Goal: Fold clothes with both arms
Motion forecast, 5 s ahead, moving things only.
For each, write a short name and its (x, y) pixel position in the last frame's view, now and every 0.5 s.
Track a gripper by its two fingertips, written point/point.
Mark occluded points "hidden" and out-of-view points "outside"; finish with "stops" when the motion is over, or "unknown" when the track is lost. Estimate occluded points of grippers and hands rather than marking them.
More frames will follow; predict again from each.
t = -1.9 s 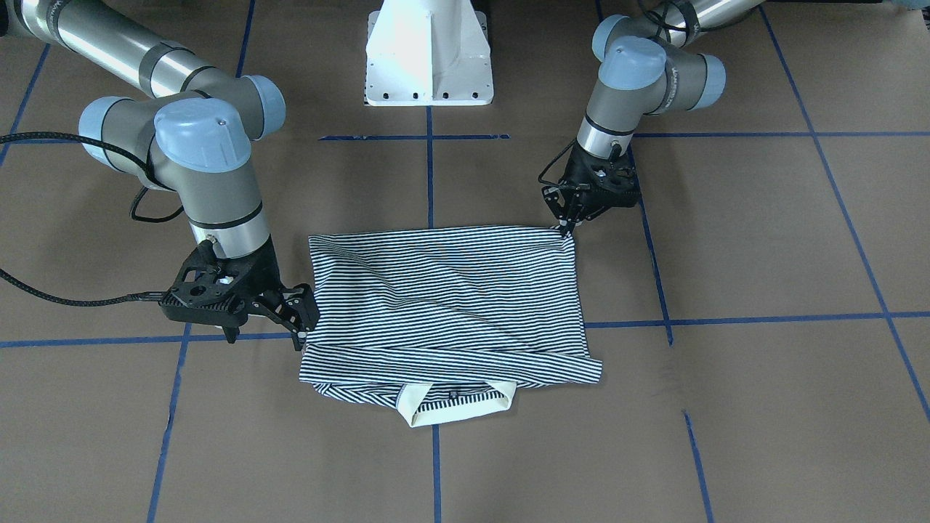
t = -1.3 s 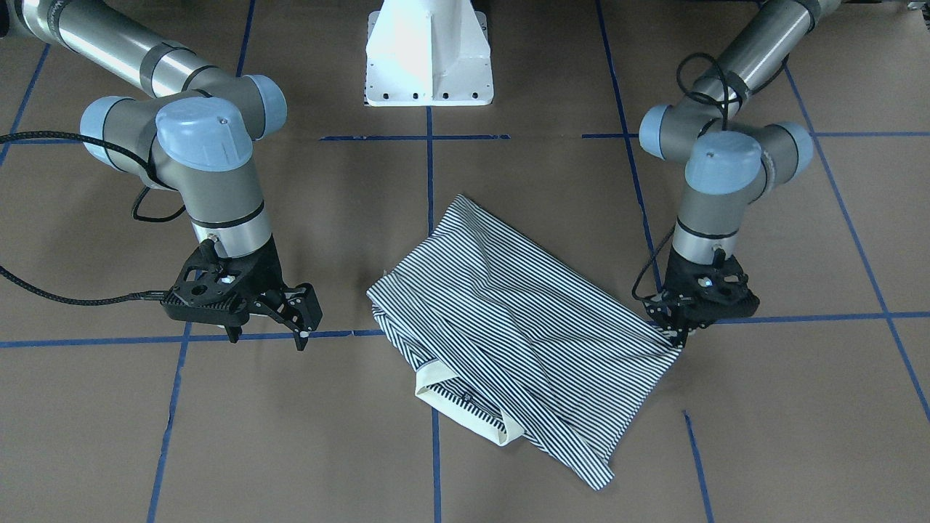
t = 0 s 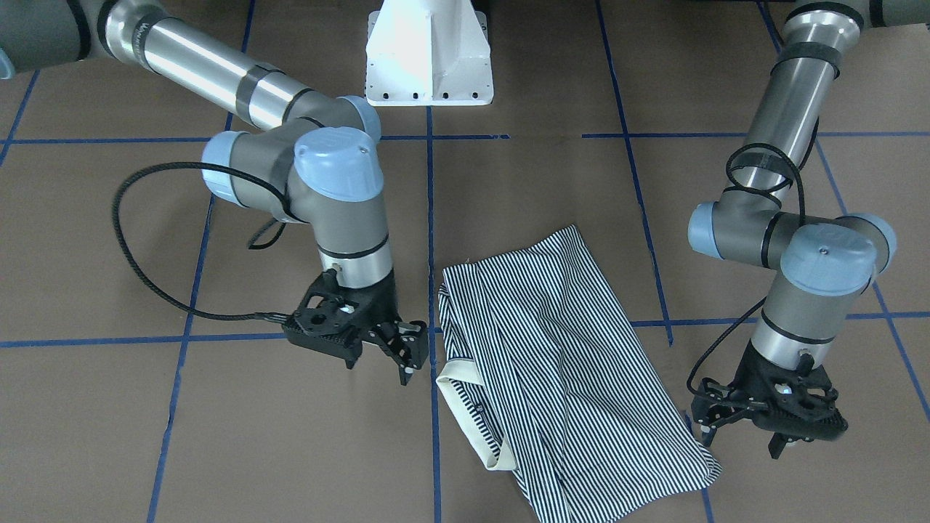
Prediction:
striped shirt with white collar: (567, 381) (567, 381) (567, 381) (567, 381) (567, 381) (556, 375) (528, 359) (500, 344) (478, 332) (462, 323) (446, 313)
robot's right gripper: (403, 378)/(351, 363) (464, 398)/(425, 385) (473, 397)/(433, 386) (471, 397)/(431, 385) (473, 392)/(433, 381) (469, 390)/(441, 382) (464, 377)/(462, 376) (424, 328)/(422, 328) (356, 274)/(355, 273) (356, 248)/(332, 247) (398, 186)/(346, 190)

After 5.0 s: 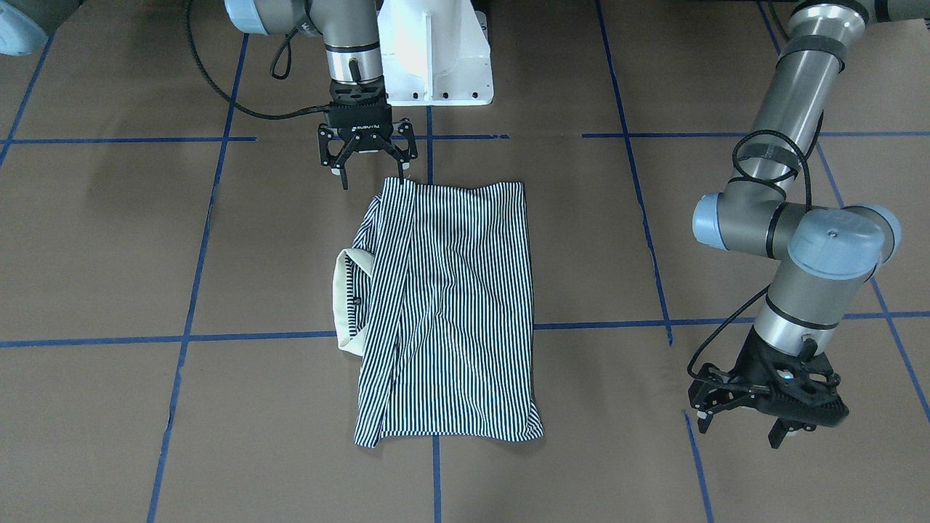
robot's right gripper: (399, 185)/(349, 189) (419, 189)/(379, 197) (423, 181)/(391, 190) (417, 180)/(393, 187) (414, 182)/(396, 188) (412, 184)/(399, 188) (413, 183)/(399, 187) (414, 183)/(399, 188) (413, 183)/(399, 187) (414, 182)/(400, 186) (409, 183)/(408, 183)

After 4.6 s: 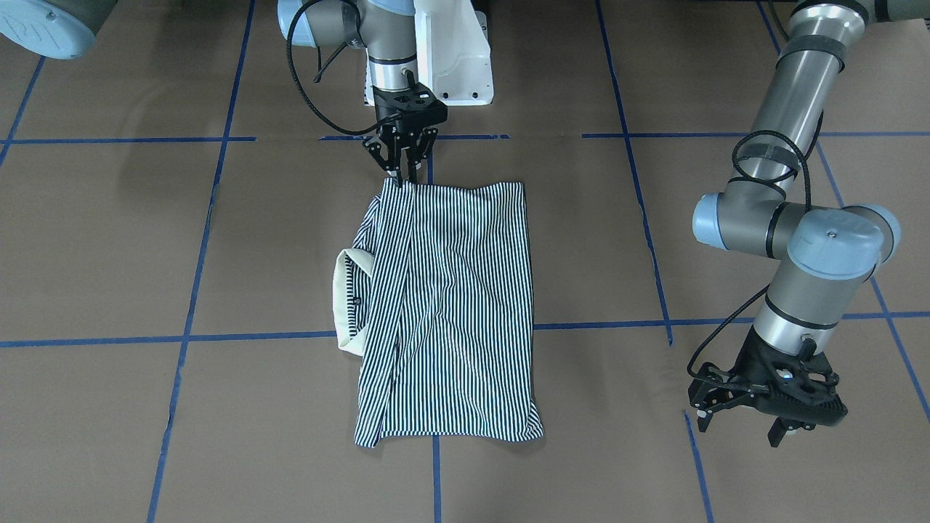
robot's right gripper: (414, 182)/(400, 186) (409, 183)/(409, 183) (398, 181)/(398, 182) (351, 179)/(351, 179) (361, 168)/(347, 170) (370, 172)/(323, 180) (370, 169)/(330, 178) (361, 173)/(346, 177) (359, 183)/(341, 188) (369, 188)/(349, 193) (359, 191)/(359, 191)

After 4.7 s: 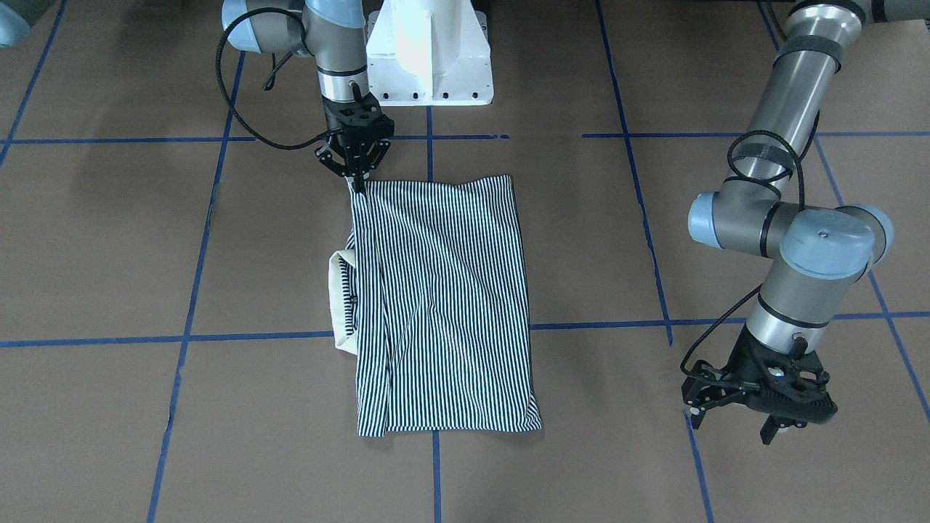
robot's right gripper: (365, 189)/(355, 192) (352, 191)/(352, 191) (330, 192)/(330, 192) (334, 188)/(326, 189) (355, 197)/(315, 203) (374, 217)/(324, 225) (369, 220)/(321, 228) (362, 219)/(315, 227) (350, 225)/(303, 233) (324, 237)/(275, 245) (324, 234)/(273, 243)

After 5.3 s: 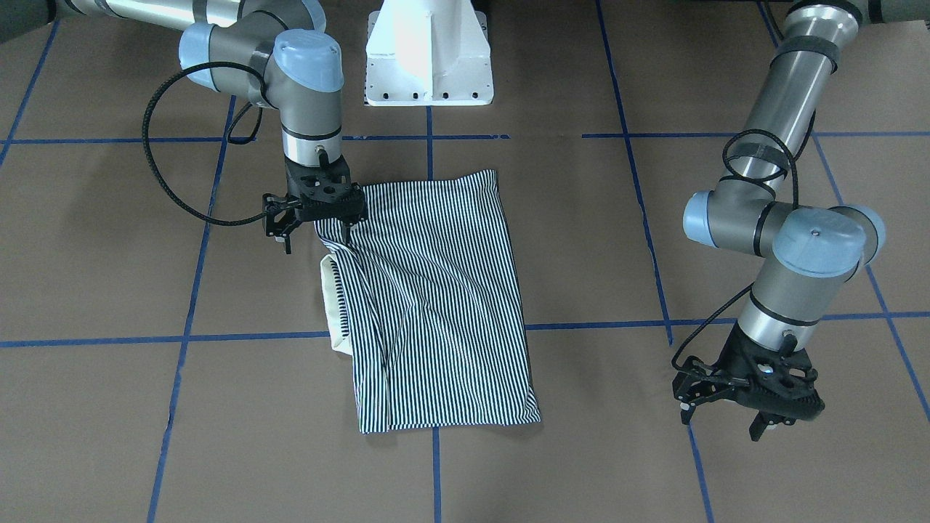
striped shirt with white collar: (432, 302) (430, 302) (430, 302) (430, 302) (423, 304) (410, 306) (397, 309) stops
robot's right gripper: (344, 241)/(291, 250) (378, 273)/(324, 283) (373, 284)/(321, 291) (371, 284)/(319, 291) (359, 290)/(308, 297) (331, 305)/(277, 312) (285, 321)/(228, 329) (292, 322)/(231, 332) (328, 333)/(265, 346) (349, 363)/(287, 374) (349, 378)/(289, 388)

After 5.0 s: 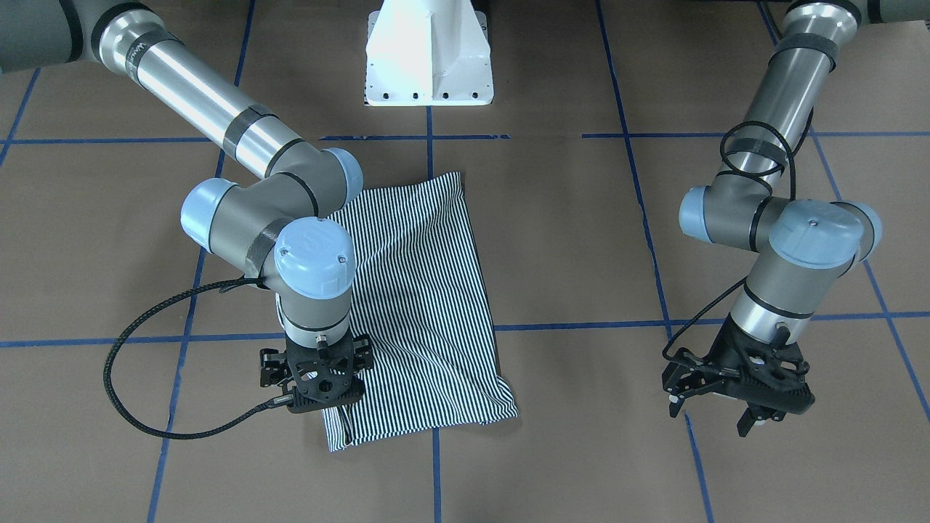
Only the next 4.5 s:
robot's left gripper: (737, 432)/(673, 413) (736, 432)/(673, 413) (736, 432)/(673, 413) (734, 431)/(670, 412) (685, 396)/(625, 377) (590, 293)/(538, 278) (506, 213)/(463, 206) (466, 186)/(445, 186) (463, 183)/(444, 184) (460, 181)/(441, 183)
robot's right gripper: (348, 378)/(289, 389) (340, 380)/(282, 391) (325, 387)/(265, 400) (265, 405)/(201, 419) (271, 390)/(203, 406) (260, 317)/(197, 330) (234, 261)/(189, 264) (225, 254)/(184, 256) stops

